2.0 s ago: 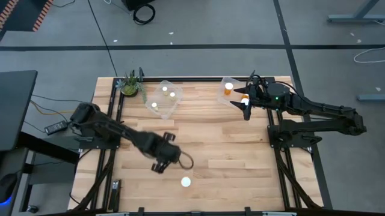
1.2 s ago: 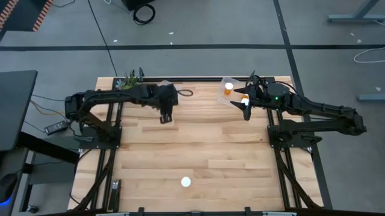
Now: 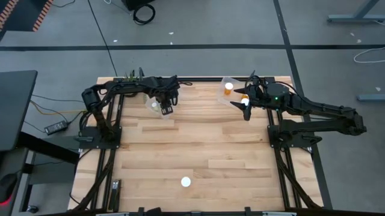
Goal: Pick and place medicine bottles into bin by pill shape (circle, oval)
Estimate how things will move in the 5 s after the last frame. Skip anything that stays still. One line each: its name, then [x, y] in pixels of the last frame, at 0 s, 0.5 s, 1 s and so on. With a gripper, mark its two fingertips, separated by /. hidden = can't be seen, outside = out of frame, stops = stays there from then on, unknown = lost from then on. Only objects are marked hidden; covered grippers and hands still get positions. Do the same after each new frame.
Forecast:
robot's left gripper: [167, 100]/[168, 104] [167, 99]/[168, 105] [171, 94]/[173, 101] [179, 105]/[180, 112] [182, 122]/[182, 129] [176, 125]/[177, 131] [169, 124]/[169, 130] [162, 125]/[162, 132] [159, 125]/[159, 132] [159, 127]/[159, 134] [156, 129]/[155, 135]
robot's right gripper: [230, 102]/[234, 91] [230, 102]/[234, 91] [229, 103]/[233, 92] [218, 114]/[220, 103] [211, 125]/[212, 113] [199, 138]/[199, 125] [190, 151]/[188, 139] [184, 161]/[182, 148] [185, 155]/[183, 141] [185, 157]/[183, 143] [178, 164]/[175, 151]

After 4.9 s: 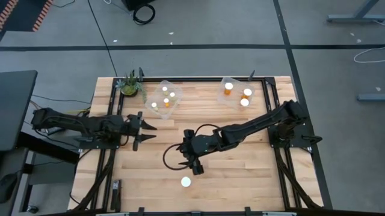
large amber pill bottle with white cap: [186, 181] [186, 181] [186, 181] [186, 181] [186, 181] [186, 181] [186, 181] [186, 181] [186, 181] [185, 177] [186, 164]
robot's left gripper: [157, 129]/[156, 136] [152, 127]/[152, 134] [151, 129]/[150, 135] stops
robot's right gripper: [179, 164]/[177, 150] [178, 173]/[174, 160] [179, 182]/[173, 170] [181, 188]/[174, 176] [186, 192]/[178, 182] [187, 191]/[179, 181] [188, 190]/[180, 180] [189, 188]/[182, 178] [189, 187]/[183, 179] [188, 184]/[182, 176] [188, 168]/[183, 159]

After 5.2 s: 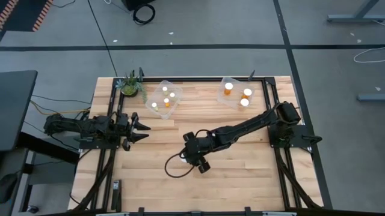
large amber pill bottle with white cap: [186, 158] [189, 148] hidden hidden hidden hidden hidden hidden hidden [234, 97] [234, 98]
robot's right gripper: [188, 163]/[184, 154] [190, 150]/[187, 142] [198, 136]/[196, 127] [205, 121]/[206, 112] [215, 100]/[219, 91] [231, 86]/[236, 78] [237, 92]/[243, 85] [232, 94]/[238, 89] [232, 100]/[237, 95] [231, 100]/[238, 95] [229, 98]/[236, 92]

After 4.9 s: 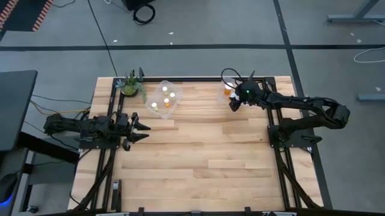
robot's right gripper: [229, 98]/[236, 92] [228, 99]/[234, 91] [232, 116]/[233, 107] [237, 123]/[237, 114] [237, 125]/[237, 117] stops

